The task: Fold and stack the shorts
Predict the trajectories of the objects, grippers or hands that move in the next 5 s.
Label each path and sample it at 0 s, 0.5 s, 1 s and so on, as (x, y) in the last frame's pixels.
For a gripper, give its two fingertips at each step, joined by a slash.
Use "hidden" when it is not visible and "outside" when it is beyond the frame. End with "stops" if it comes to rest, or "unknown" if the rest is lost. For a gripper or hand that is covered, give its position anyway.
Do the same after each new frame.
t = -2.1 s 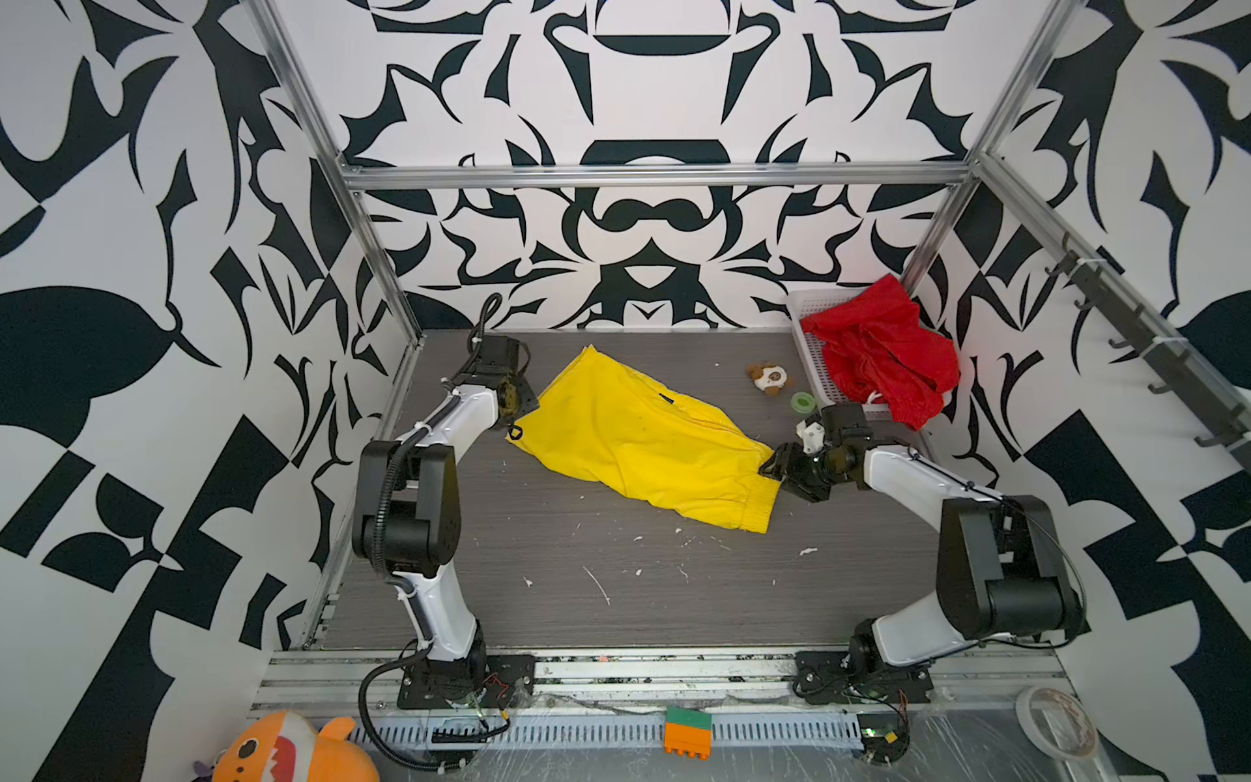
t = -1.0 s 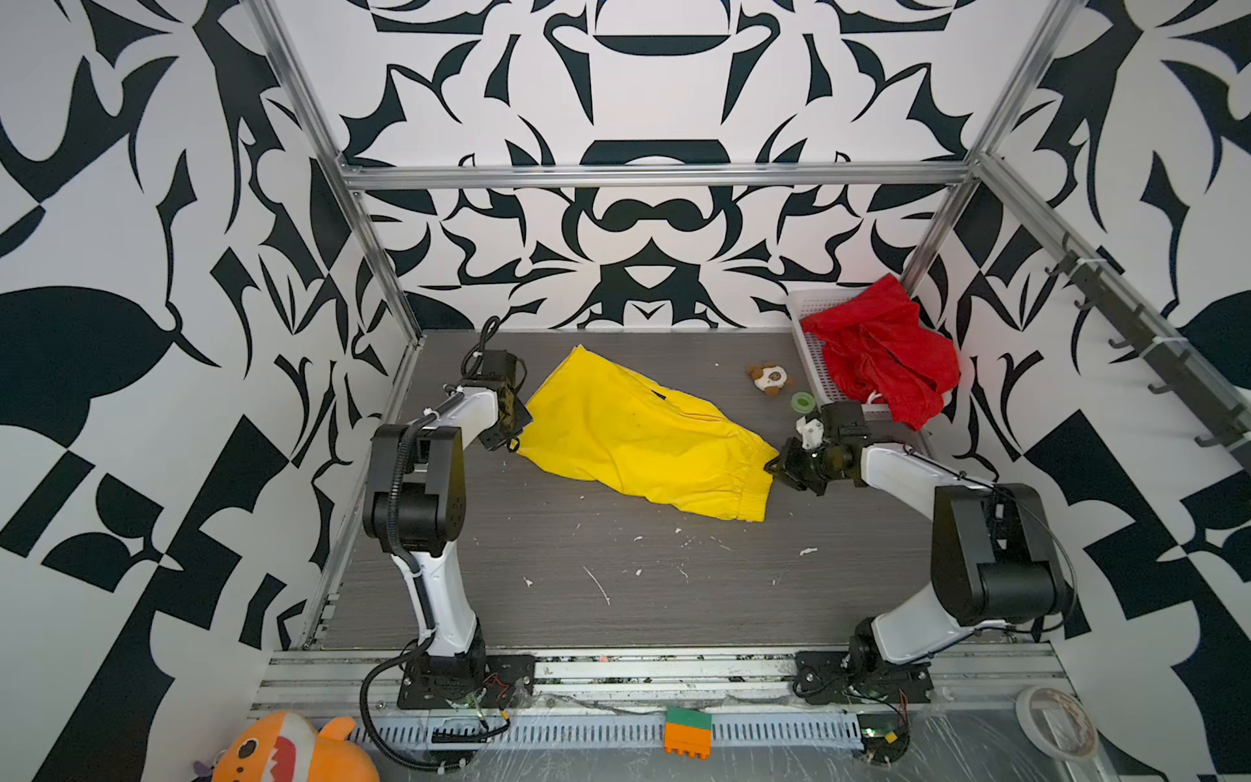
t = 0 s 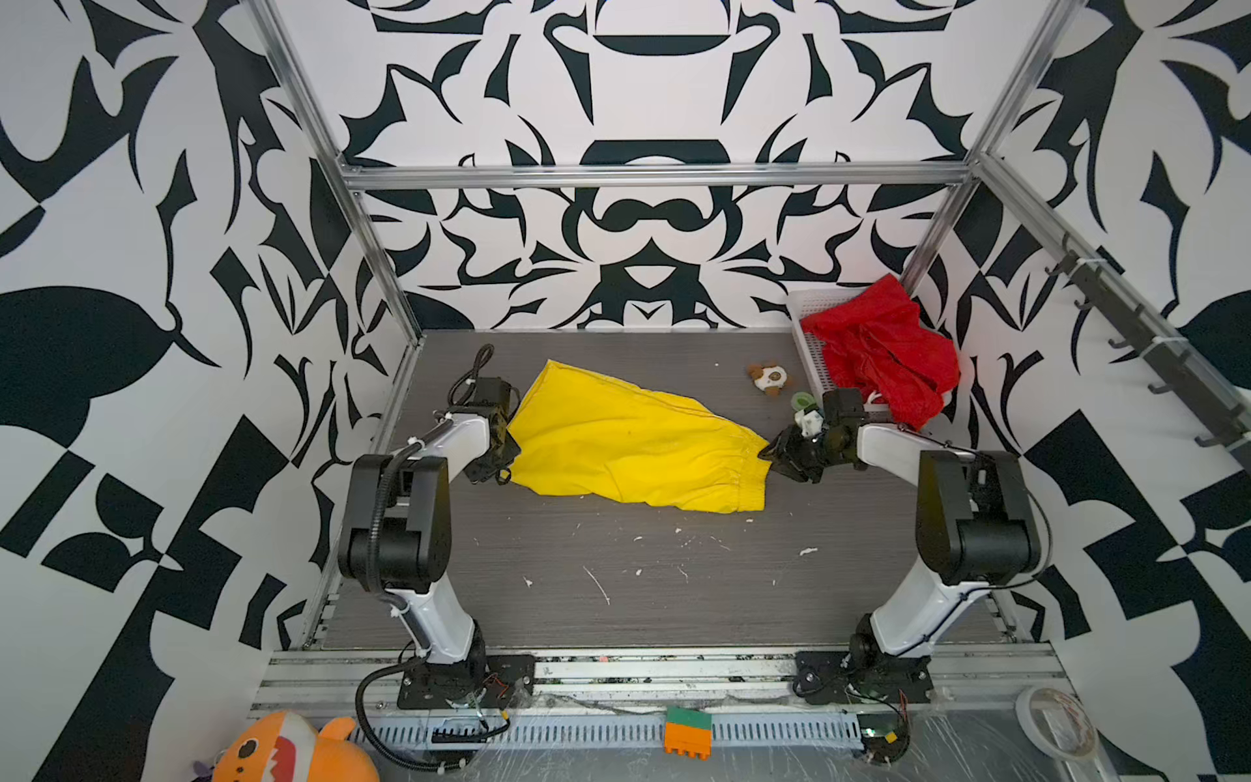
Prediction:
yellow shorts: (629, 442) (629, 442) (629, 442) (632, 455) (635, 467) stops
robot's left gripper: (484, 469)/(494, 462) (499, 445)/(517, 430) (529, 452)/(542, 440) (509, 468)/(522, 455) (497, 481)/(513, 464) (556, 412)/(574, 401) (568, 411)/(584, 401) (555, 403)/(569, 391) (554, 399)/(568, 387) (535, 407)/(552, 393) (526, 490)/(543, 474)
robot's right gripper: (758, 454)/(770, 465) (722, 432)/(739, 439) (681, 475)/(696, 482) (709, 485)/(724, 493) (715, 496)/(734, 502) (704, 448)/(722, 454) (708, 484)/(727, 490) (714, 511)/(732, 516) (717, 518)/(735, 523) (705, 450)/(723, 455) (705, 460)/(724, 465)

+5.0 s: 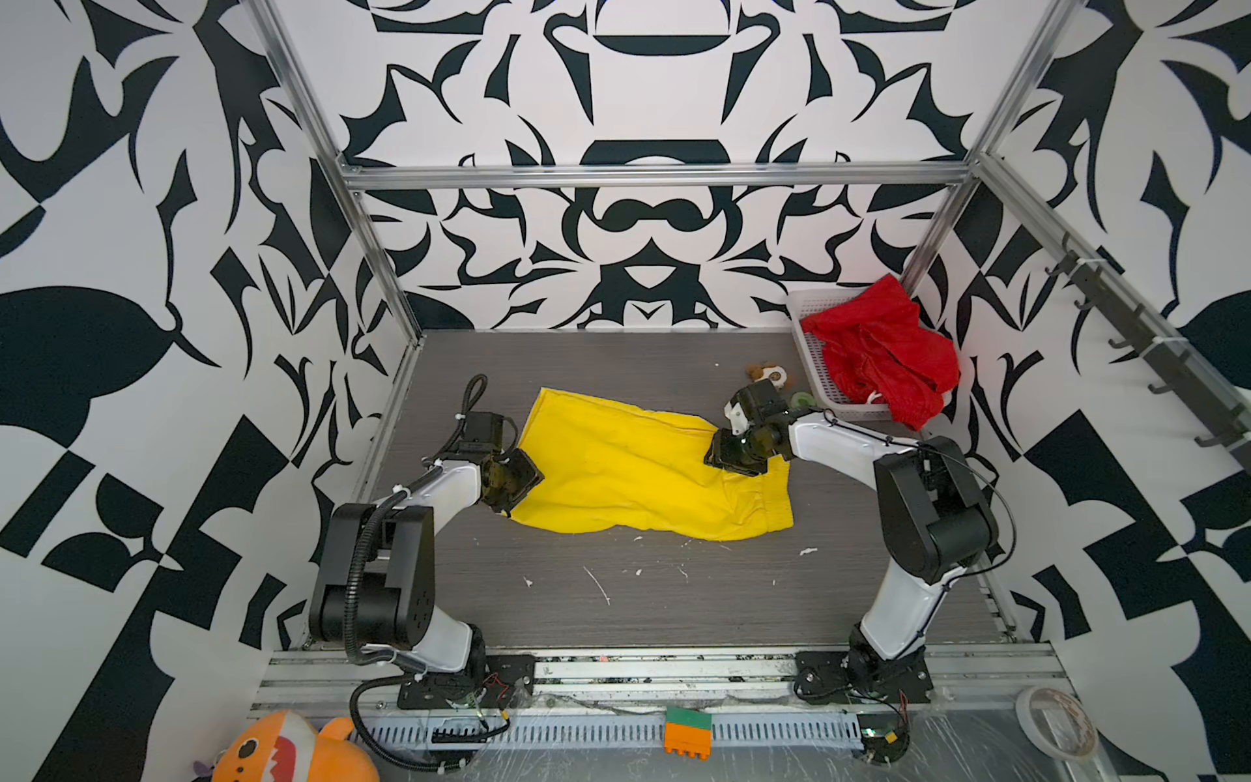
yellow shorts: (635, 469) (633, 473) (620, 479) (620, 479) (619, 479) (618, 479) (612, 478) (613, 479) (621, 481) (647, 486) (681, 486)
robot's left gripper: (525, 492)/(542, 476) (503, 510)/(519, 492) (518, 449)/(546, 435) (678, 444)/(703, 473) (749, 502)/(756, 540) (745, 510)/(749, 531) (735, 502)/(740, 513) (741, 506)/(746, 517) (730, 483)/(747, 512) (631, 445)/(660, 452) (565, 482)/(590, 471)
robot's right gripper: (706, 460)/(725, 465) (703, 461)/(723, 466) (722, 408)/(743, 415) (808, 457)/(822, 475) (807, 471)/(820, 490) (806, 482)/(818, 502) (781, 482)/(793, 514) (748, 474)/(755, 508) (750, 501)/(751, 503) (777, 478)/(779, 479) (813, 444)/(815, 445)

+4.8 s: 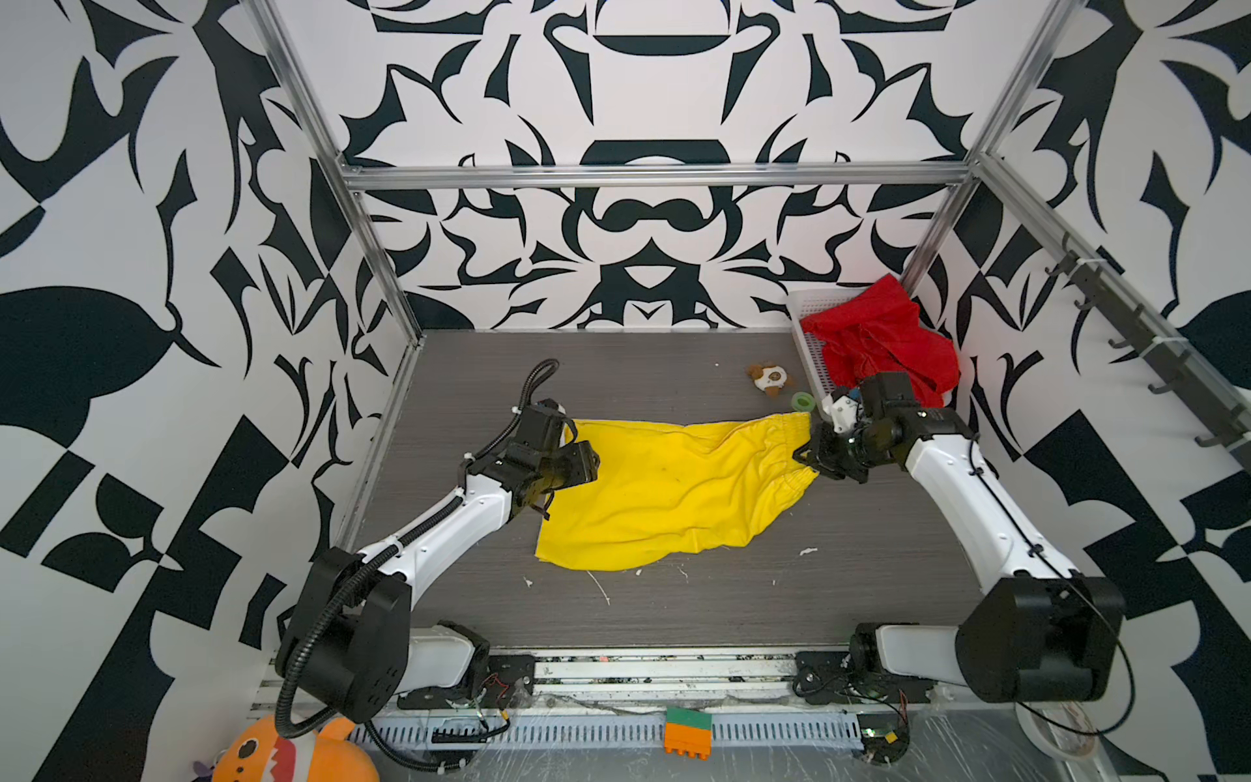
yellow shorts: (667, 489) (698, 483) (694, 479) (678, 483) (669, 488) (656, 491) (651, 489) (651, 489) (650, 488) (644, 486) (622, 466)
robot's left gripper: (571, 468)/(599, 460) (568, 483)/(591, 471) (581, 490)/(597, 481) (590, 487)/(600, 481) (593, 484)/(602, 479) (595, 483)/(603, 478) (574, 489)/(593, 475) (565, 483)/(583, 460) (577, 490)/(591, 468) (589, 486)/(596, 475) (584, 455)/(588, 452)
robot's right gripper: (797, 461)/(799, 462) (815, 432)/(817, 432) (791, 421)/(793, 421) (740, 425)/(742, 425) (682, 445)/(683, 445) (644, 457)/(646, 456) (596, 469)/(619, 467) (616, 449)/(626, 448) (621, 482)/(622, 482) (614, 481)/(615, 481) (615, 470)/(633, 471)

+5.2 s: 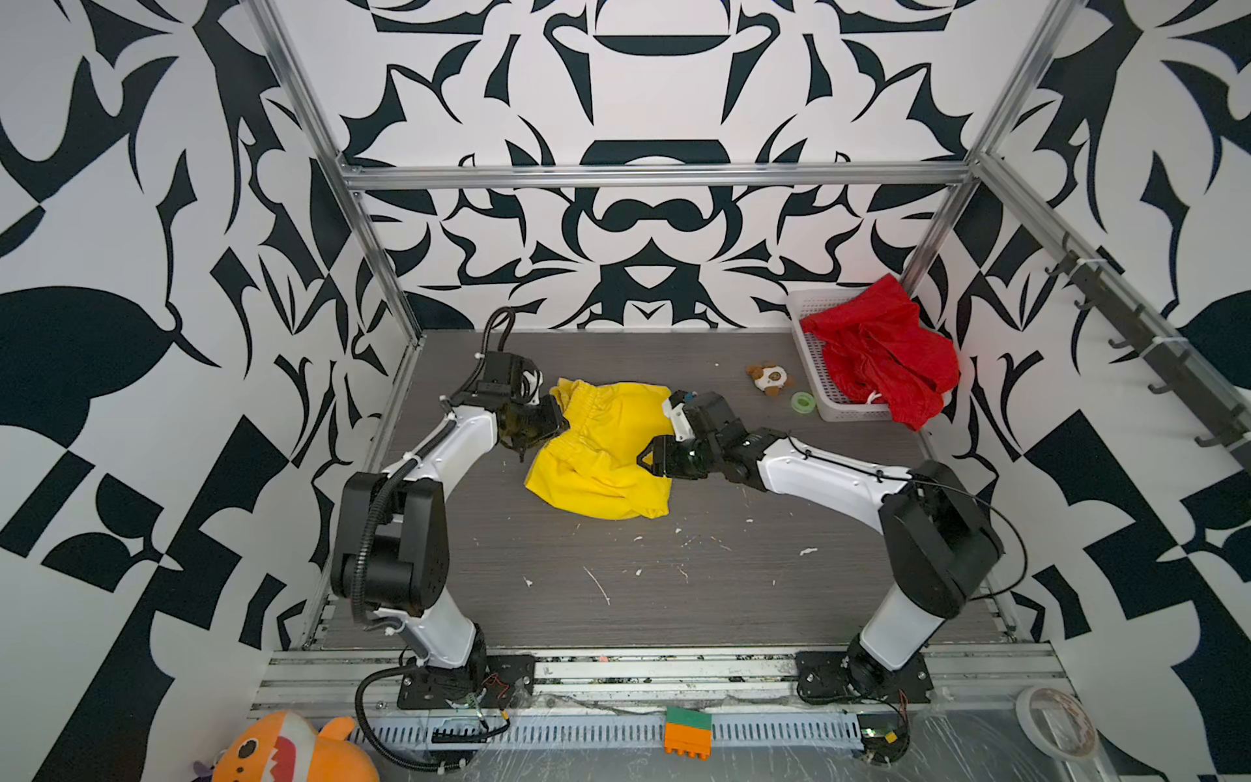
yellow shorts: (606, 450) (541, 426) (508, 410) (497, 403) (493, 398) (481, 383) stops
robot's left gripper: (562, 427)/(567, 425) (502, 397)/(507, 396) (419, 356)/(458, 358) (462, 393)/(511, 394) (466, 431)/(510, 427) (471, 411)/(513, 404) (473, 348)/(524, 343) (551, 436)/(599, 438) (570, 441)/(617, 441) stops
robot's right gripper: (636, 461)/(655, 464) (662, 486)/(682, 488) (671, 493)/(692, 494) (668, 495)/(689, 496) (669, 494)/(690, 496) (671, 492)/(692, 494) (697, 461)/(719, 463) (828, 383)/(858, 391) (855, 367)/(900, 367) (859, 369)/(884, 365) (891, 342)/(892, 342)

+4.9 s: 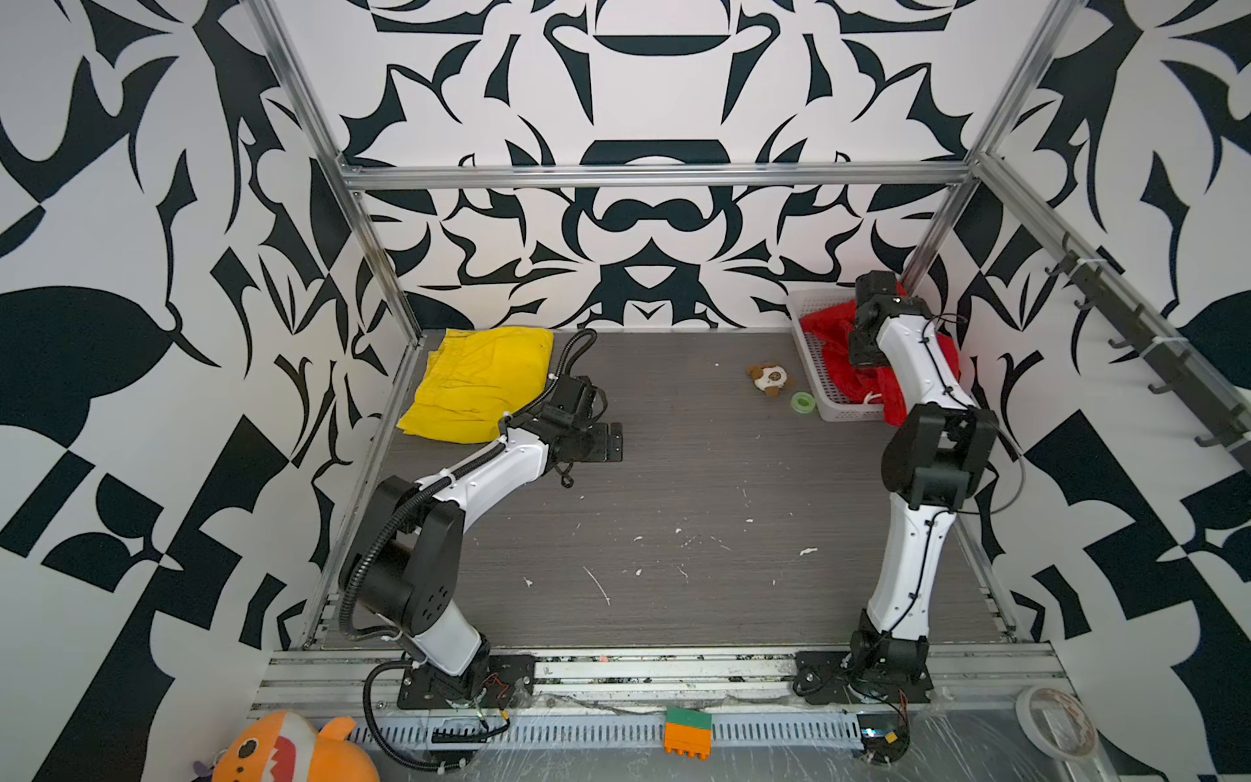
red shorts with white drawstring: (882, 350) (877, 338) (870, 325) (759, 365) (655, 405) (652, 437) (650, 461) stops
robot's left gripper: (575, 444)/(621, 443) (580, 439)/(625, 437) (585, 418)/(629, 417) (567, 408)/(612, 413) (496, 427)/(552, 418) (511, 432)/(562, 428) (561, 463)/(604, 466) (577, 509)/(616, 502) (591, 478)/(623, 491) (636, 509)/(640, 545) (647, 525)/(639, 559)
robot's right gripper: (881, 356)/(882, 356) (910, 296)/(910, 296) (898, 224)/(899, 224) (811, 203)/(811, 203) (611, 308)/(611, 308) (694, 364)/(696, 364) (745, 410)/(770, 414) (671, 502)/(695, 501) (662, 467)/(684, 470) (702, 464)/(723, 469) (716, 484)/(737, 491)

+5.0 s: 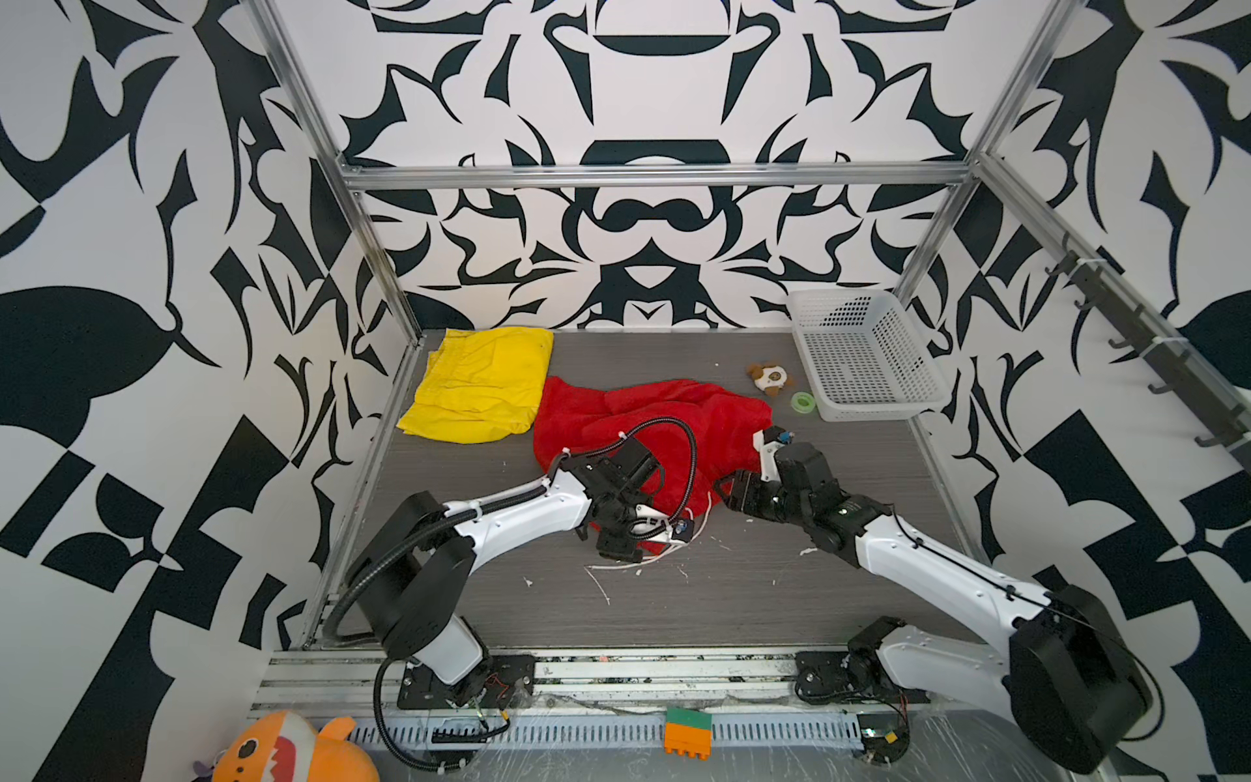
robot's left gripper: (646, 524)/(639, 558) (648, 532)/(645, 550) (662, 486)/(664, 492) (677, 498)/(680, 502) (688, 500)/(692, 504) (682, 501)/(687, 507) (681, 514)/(690, 523) (679, 516)/(692, 528) (686, 515)/(691, 520) (702, 529)/(706, 534) (705, 542)/(709, 547)
robot's right gripper: (715, 484)/(736, 491) (724, 483)/(745, 490) (721, 479)/(740, 485) (729, 488)/(744, 496) (723, 520)/(739, 538) (708, 532)/(732, 544) (715, 527)/(735, 534) (727, 524)/(738, 529) (745, 510)/(767, 519) (716, 505)/(732, 529) (731, 512)/(741, 539)

